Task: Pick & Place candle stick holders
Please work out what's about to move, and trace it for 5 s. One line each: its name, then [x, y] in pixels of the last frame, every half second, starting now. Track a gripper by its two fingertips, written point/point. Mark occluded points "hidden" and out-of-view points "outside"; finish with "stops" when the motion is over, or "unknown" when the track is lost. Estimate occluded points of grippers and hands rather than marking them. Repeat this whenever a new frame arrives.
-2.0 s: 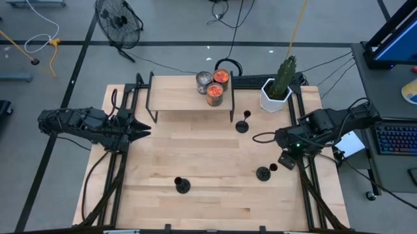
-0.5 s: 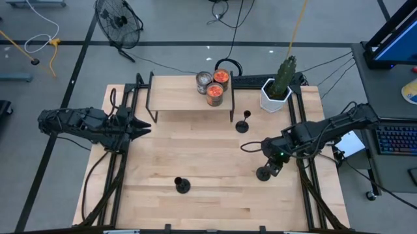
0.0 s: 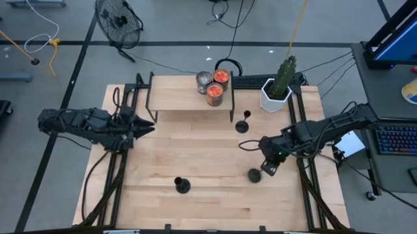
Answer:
black candlestick holder: [259, 173] [233, 163] [213, 154] [204, 149] [202, 145] [201, 145] [201, 145] [200, 146] stops
robot's left gripper: [156, 125]/[157, 129] [173, 129]/[174, 136] [195, 132]/[195, 142] [208, 141]/[207, 152] [216, 137]/[216, 148] [220, 139]/[220, 149] [220, 141]/[220, 146] [220, 141]/[220, 146] [218, 144]/[218, 146] stops
robot's right gripper: [268, 166]/[268, 166] [244, 153]/[245, 153] [224, 147]/[224, 147] [215, 140]/[215, 139] [214, 139]/[214, 139] [214, 139]/[214, 139] [213, 139]/[214, 139] [213, 140]/[213, 138] stops

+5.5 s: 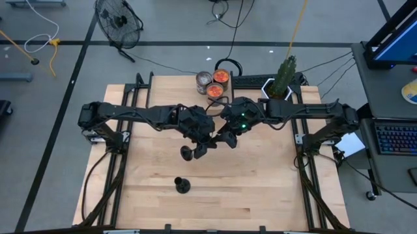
black candlestick holder: [197, 147] [192, 132] [186, 118] [180, 100] [175, 75] [173, 70] [167, 69] [165, 72] stops
robot's left gripper: [216, 145]/[216, 145] [216, 143]/[216, 144] [207, 120]/[208, 121] [194, 87]/[194, 87] [186, 62]/[187, 63] [183, 58]/[183, 59] [171, 57]/[171, 57] [172, 61]/[172, 61] stops
robot's right gripper: [215, 142]/[217, 136] [222, 143]/[224, 137] [239, 136]/[241, 129] [247, 137]/[247, 137] [252, 133]/[252, 133] stops

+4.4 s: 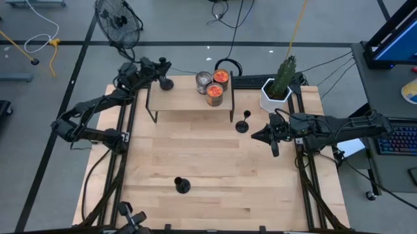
robot's left gripper: [171, 63]/[171, 63] [171, 64]/[172, 65] [172, 65]/[173, 66] [171, 63]/[174, 67] [168, 60]/[174, 67] [161, 58]/[167, 65] [153, 50]/[160, 57] [147, 62]/[149, 72] [164, 88]/[162, 98] [174, 106]/[176, 116] [178, 128]/[180, 139]

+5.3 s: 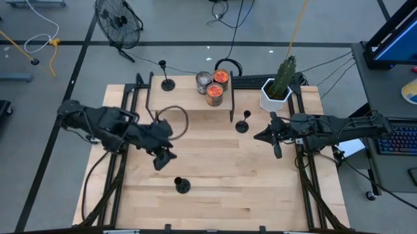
black candlestick holder: [182, 185] [182, 185] [182, 185] [182, 185] [182, 185] [182, 185] [182, 185] [182, 185] [179, 170] [173, 128] [167, 99]
robot's left gripper: [174, 147]/[177, 157] [175, 162]/[177, 173] [171, 164]/[174, 176] [172, 167]/[174, 179] [175, 170]/[177, 181] [176, 171]/[179, 181] [178, 173]/[178, 177] [177, 180]/[177, 181] [173, 165]/[173, 165] [162, 122]/[163, 123] [155, 93]/[156, 93]

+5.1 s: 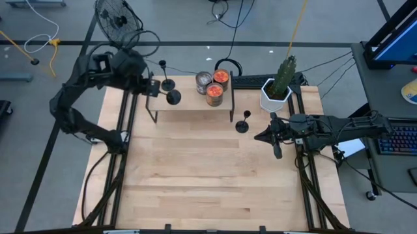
black candlestick holder: [166, 94] [170, 85] [174, 80] [175, 78] [176, 77] [178, 77] [179, 78] [181, 79] stops
robot's left gripper: [155, 90]/[156, 90] [162, 79]/[162, 80] [164, 72]/[165, 72] [167, 72]/[168, 72] [168, 72]/[169, 72] [170, 72]/[171, 72] [172, 71]/[172, 71] [175, 73]/[175, 74] [173, 75]/[174, 75] [174, 73]/[176, 73] [176, 69]/[178, 69]

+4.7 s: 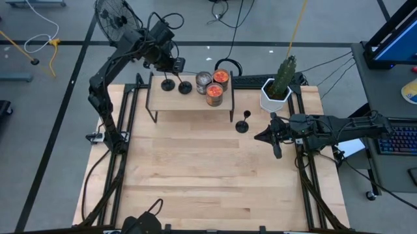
robot's left gripper: [174, 72]/[175, 73] [176, 68]/[177, 69] [172, 63]/[174, 63] [168, 60]/[169, 60] [150, 68]/[152, 69] [141, 81]/[143, 81] [147, 91]/[148, 92] [149, 97]/[150, 98] [151, 101]/[152, 102] [151, 101]/[152, 102] [153, 105]/[154, 106]
robot's right gripper: [254, 138]/[254, 138] [254, 138]/[254, 138] [254, 138]/[254, 138] [254, 138]/[254, 138] [250, 132]/[250, 131] [249, 126]/[250, 125] [251, 123]/[251, 120] [247, 124]/[247, 117] [246, 123]/[246, 117] [244, 120]/[244, 117] [246, 121]/[246, 120]

